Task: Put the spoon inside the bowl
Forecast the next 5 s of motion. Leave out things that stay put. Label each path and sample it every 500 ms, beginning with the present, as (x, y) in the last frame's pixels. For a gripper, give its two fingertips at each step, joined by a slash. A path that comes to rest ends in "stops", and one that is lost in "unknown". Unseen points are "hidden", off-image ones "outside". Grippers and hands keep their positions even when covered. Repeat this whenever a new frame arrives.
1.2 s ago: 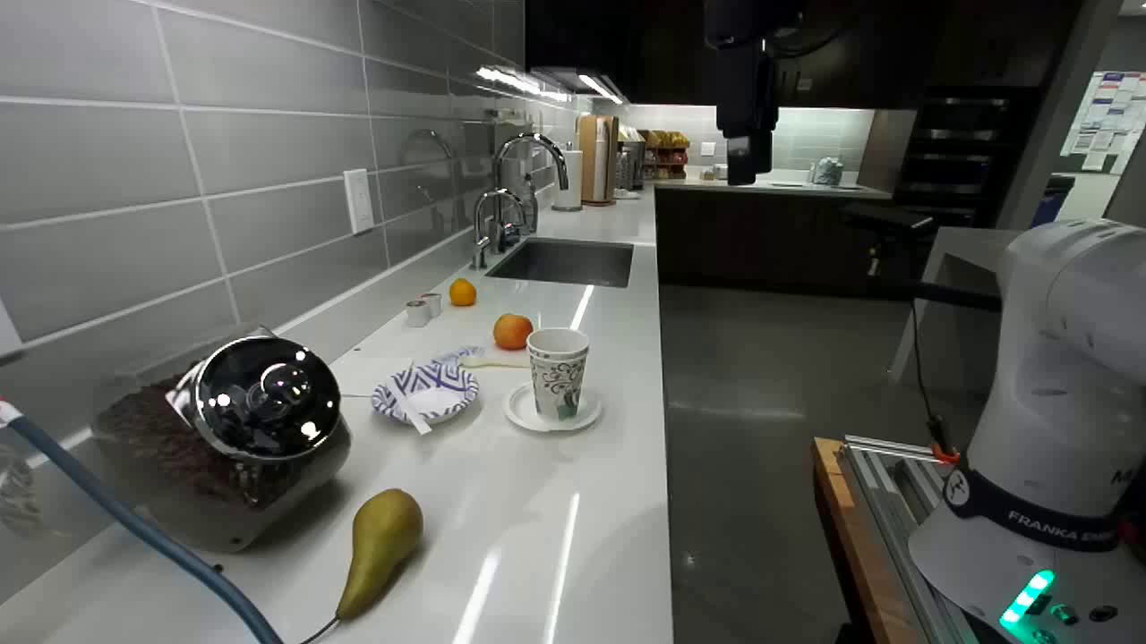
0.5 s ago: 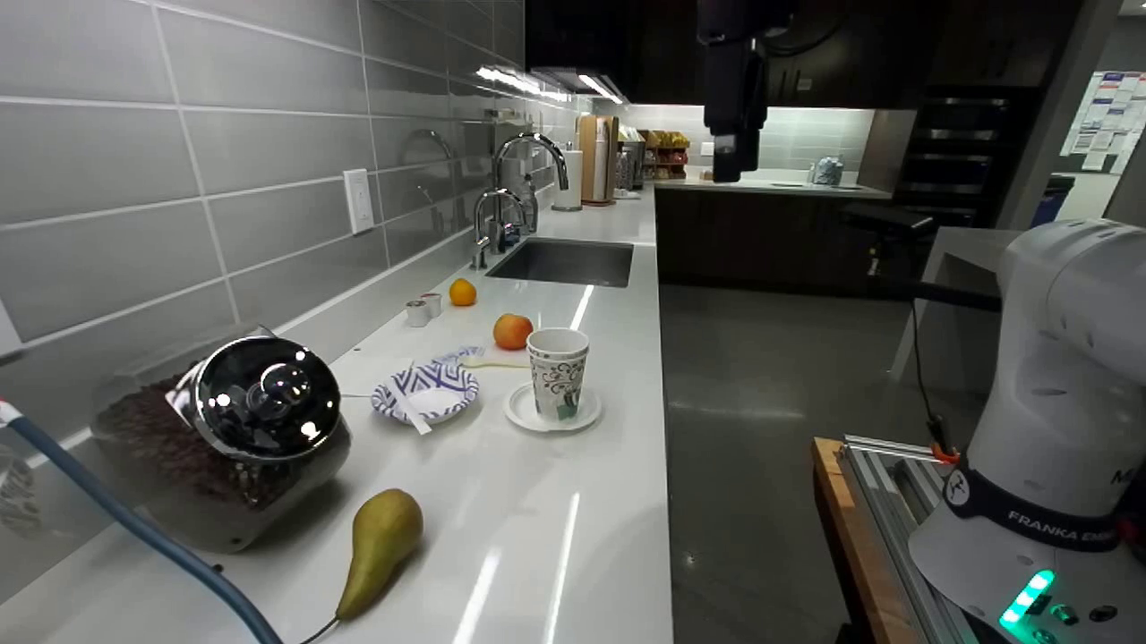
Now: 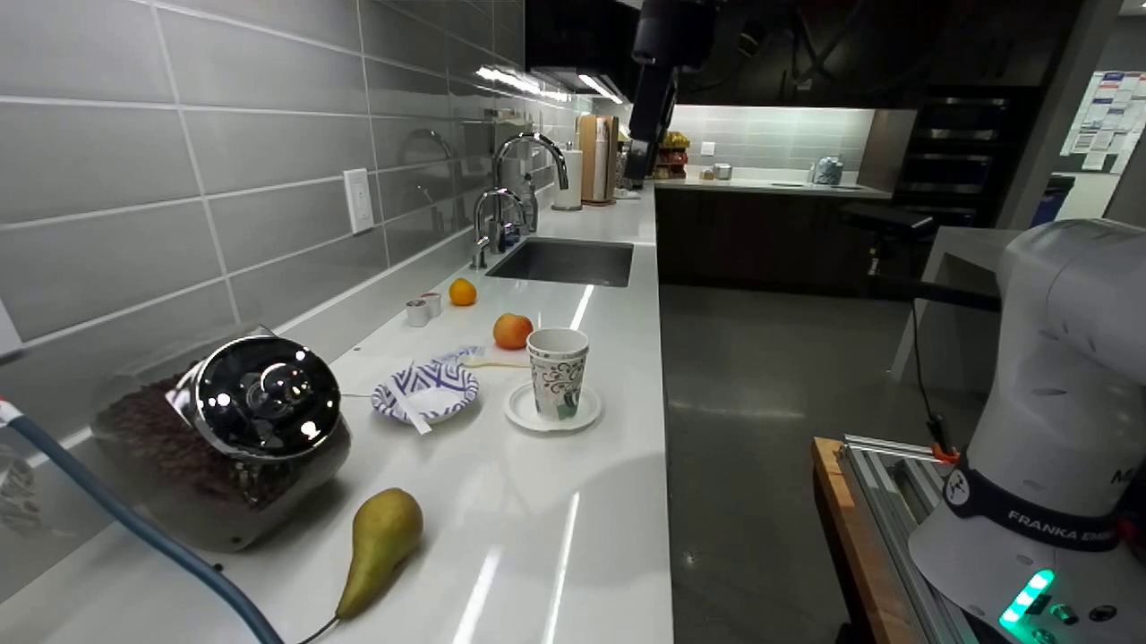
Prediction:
gripper: (644, 173)/(634, 178) (600, 199)/(586, 206) (580, 219)/(560, 226) (567, 226)/(551, 233) (532, 247)/(524, 256) (521, 284)/(514, 295) (517, 305)/(508, 317) (512, 307)/(504, 322) (502, 325)/(494, 343) (502, 345)/(496, 357) (498, 353)/(493, 363)

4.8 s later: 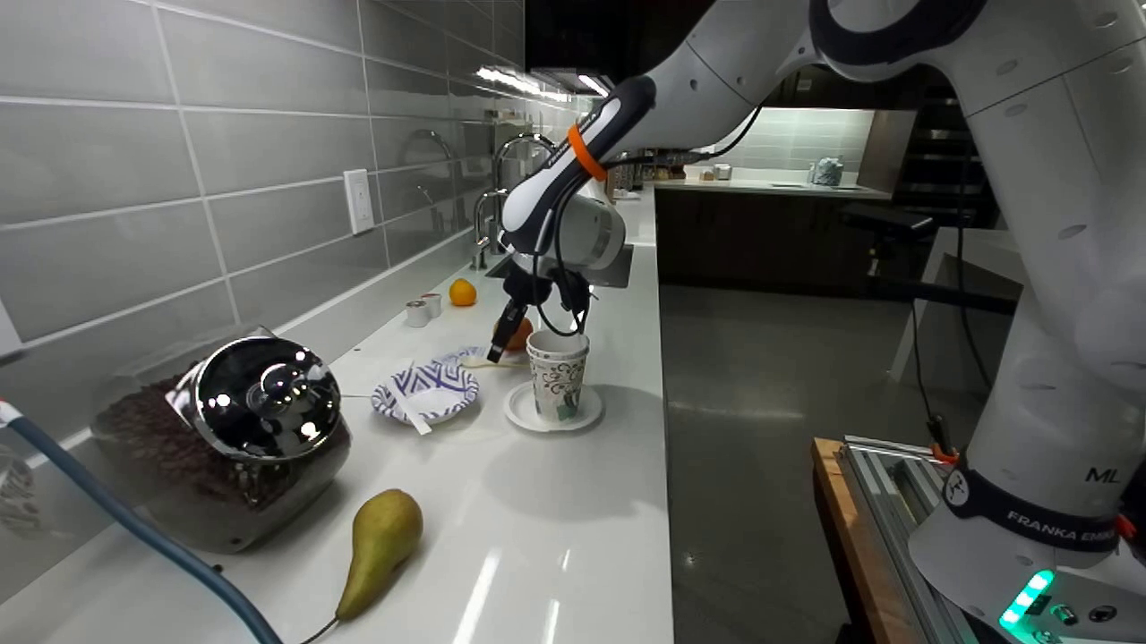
cream plastic spoon: (492, 365) (495, 363) (485, 354) (477, 354) (469, 354) (456, 370) (448, 381) stops
gripper: (501, 346)/(493, 360) (497, 361)/(494, 366) (486, 353)/(485, 356) (478, 342)/(478, 346) (471, 348)/(473, 352) (457, 367)/(460, 372) (447, 379)/(449, 383) (438, 373)/(446, 386) (444, 317)/(454, 347) (518, 295)/(514, 317) (599, 246)/(583, 249)

